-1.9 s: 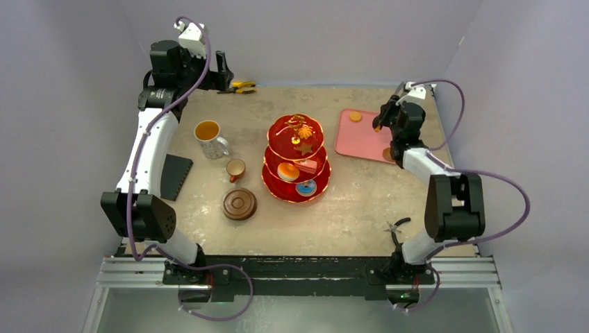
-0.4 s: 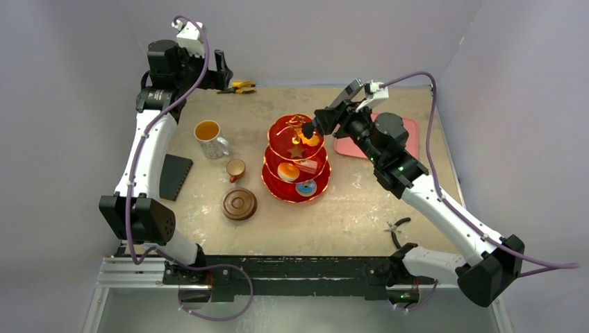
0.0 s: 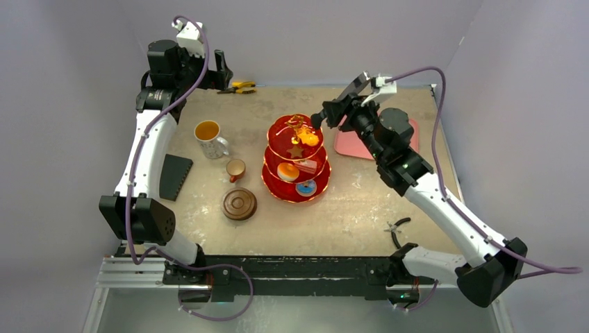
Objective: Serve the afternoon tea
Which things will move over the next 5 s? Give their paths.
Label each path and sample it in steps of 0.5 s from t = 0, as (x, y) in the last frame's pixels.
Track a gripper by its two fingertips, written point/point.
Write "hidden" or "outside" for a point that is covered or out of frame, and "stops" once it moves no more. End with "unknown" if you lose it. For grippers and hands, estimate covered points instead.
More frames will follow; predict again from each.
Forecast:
black-tipped metal tongs: (341, 99) (371, 76) (370, 88) (368, 92) (365, 94) (363, 93) (363, 88) (363, 83) (356, 91) (347, 104) (340, 113)
robot's right gripper: (326, 101)/(339, 100) (359, 77)/(372, 78) (363, 90)/(372, 91) (362, 94)/(372, 95) (358, 95)/(371, 97) (355, 96)/(368, 98) (355, 94)/(365, 95) (357, 91)/(367, 92) (341, 106)/(351, 106) (330, 117)/(338, 116) (322, 122)/(332, 120)

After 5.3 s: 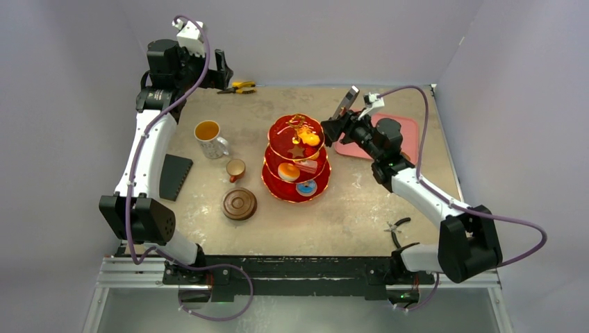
black-tipped metal tongs: (339, 114) (360, 118) (392, 123) (407, 127) (408, 129) (401, 141) (397, 145) (397, 145) (397, 139) (386, 104) (384, 93)
robot's left gripper: (204, 66)/(232, 72) (204, 66)/(232, 72) (205, 65)/(233, 72) (206, 65)/(234, 72) (206, 65)/(234, 72) (206, 65)/(234, 71) (206, 65)/(234, 71) (208, 65)/(235, 73) (219, 49)/(245, 65) (281, 64)/(301, 87) (353, 114)/(363, 142)
robot's right gripper: (322, 122)/(333, 120) (344, 114)/(354, 114) (388, 121)/(398, 125) (404, 126)/(414, 132) (403, 127)/(418, 136) (401, 134)/(416, 142) (406, 129)/(412, 133) (399, 137)/(405, 140) (403, 136)/(403, 136) (398, 77)/(398, 77) (401, 74)/(401, 74)

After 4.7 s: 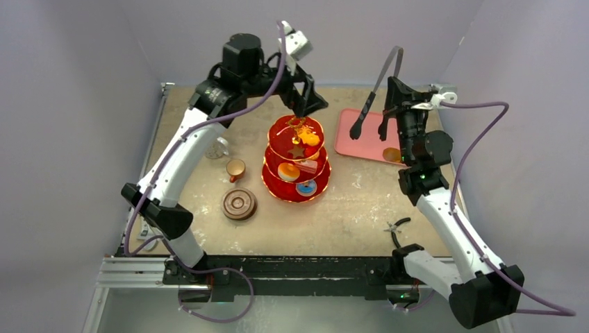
black-tipped metal tongs: (382, 94) (386, 93) (380, 94) (367, 98) (366, 97) (367, 98) (377, 95) (393, 110) (405, 127) (405, 134) (404, 137)
robot's left gripper: (312, 79)/(328, 103) (362, 119)/(370, 147) (364, 119)/(368, 130) (352, 102)/(354, 108) (352, 96)/(355, 103) (352, 96)/(354, 103) (351, 91)/(355, 102) (348, 90)/(358, 123) (309, 61)/(330, 89) (302, 64)/(324, 90) (300, 63)/(323, 89)
robot's right gripper: (392, 76)/(392, 76) (401, 76)/(401, 76) (391, 83)/(392, 83) (369, 99)/(388, 96) (355, 111)/(380, 103) (349, 95)/(372, 90) (352, 87)/(366, 86) (370, 100)/(387, 103) (399, 119)/(417, 126) (394, 128)/(411, 133) (391, 134)/(406, 139)

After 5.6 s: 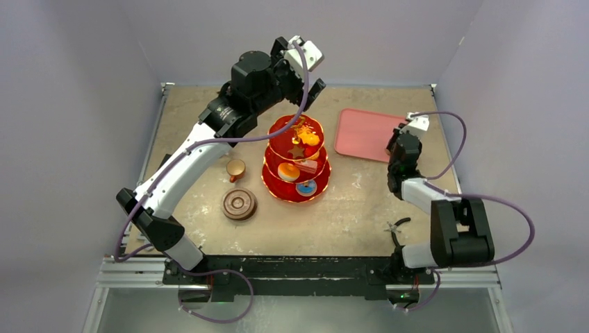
black-tipped metal tongs: (402, 140) (368, 157) (337, 178) (322, 198) (315, 203) (308, 208) (307, 207) (308, 206) (312, 202) (308, 198) (293, 239)
brown cookie: hidden hidden (316, 194) (302, 211) (294, 205) (289, 198) (291, 191) stops
robot's left gripper: (298, 59)/(322, 85) (291, 55)/(315, 81) (286, 60)/(311, 85) (285, 62)/(310, 87) (285, 65)/(309, 89) (284, 66)/(308, 90) stops
robot's right gripper: (398, 131)/(402, 132) (360, 135)/(363, 135) (323, 175)/(326, 175) (303, 194)/(306, 193) (294, 191)/(297, 189) (284, 191)/(287, 189) (286, 189)/(293, 185) (282, 185)/(299, 178) (293, 185)/(305, 181) (297, 188)/(304, 185) (301, 189)/(306, 187)

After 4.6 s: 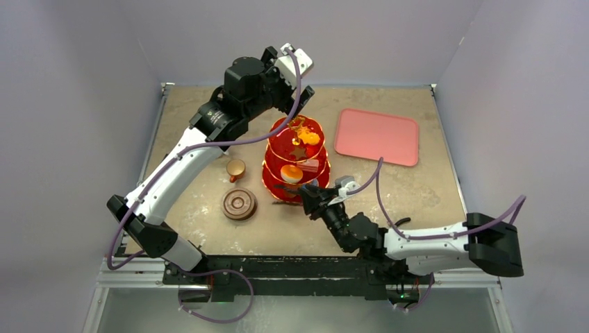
black-tipped metal tongs: (307, 198) (291, 246) (291, 246) (291, 245) (291, 237) (291, 220) (330, 148) (367, 119) (375, 125) (381, 124) (381, 127)
orange pastry: (312, 138) (312, 138) (312, 138) (312, 138) (312, 138) (312, 138) (312, 138) (312, 138) (312, 137) (312, 134) (318, 114)
brown cookie: (290, 190) (290, 190) (290, 190) (290, 190) (290, 190) (290, 190) (290, 190) (290, 190) (290, 189) (289, 185) (296, 165)
red three-tier stand: (296, 160) (296, 160) (296, 160) (296, 160) (296, 160) (296, 160) (296, 160) (296, 160) (296, 160) (296, 157) (303, 137)
robot's left gripper: (285, 70)/(308, 95) (286, 70)/(308, 95) (283, 73)/(305, 98) (278, 73)/(302, 99) (275, 70)/(299, 96) (269, 61)/(295, 86) (260, 55)/(290, 79) (283, 89)/(304, 115) (301, 117)/(305, 125) (303, 120)/(304, 121) (311, 101)/(312, 103)
robot's right gripper: (298, 187)/(304, 185) (297, 194)/(304, 190) (274, 231)/(284, 212) (273, 238)/(280, 220) (276, 236)/(277, 233) (275, 213)/(275, 213) (328, 132)/(328, 132) (379, 113)/(379, 113) (385, 114)/(385, 114) (390, 118)/(391, 119) (384, 124)/(394, 130)

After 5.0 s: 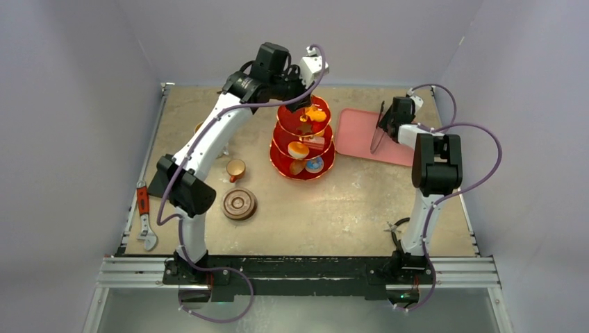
orange pastry: (318, 115) (314, 94) (310, 79) (304, 73) stops
brown cookie: (296, 166) (297, 145) (293, 133) stops
red three-tier stand: (303, 138) (301, 118) (294, 105) (292, 100) stops
round wooden coaster: (239, 203) (239, 203) (239, 203) (239, 203) (239, 203) (239, 203) (248, 202) (268, 200) (280, 199) (293, 197) (306, 191)
round wooden coaster: (239, 205) (239, 205) (239, 205) (239, 205) (239, 205) (239, 205) (244, 204) (259, 202) (261, 202) stops
robot's left gripper: (311, 102)/(312, 103) (305, 81)/(306, 83) (298, 59)/(306, 71) (288, 55)/(303, 73) (237, 21)/(264, 38) (154, 96)/(182, 104) (170, 129)/(191, 140) (176, 132)/(195, 145) (177, 133)/(195, 146) (177, 130)/(195, 143) (174, 123)/(192, 136)
robot's right gripper: (384, 123)/(394, 129) (389, 107)/(404, 117) (368, 111)/(385, 120) (355, 115)/(376, 123) (292, 153)/(315, 149) (230, 190)/(249, 175) (251, 198)/(257, 194) (293, 190)/(297, 188) (321, 183)/(326, 182) (296, 190)/(296, 190) (320, 182)/(320, 182)

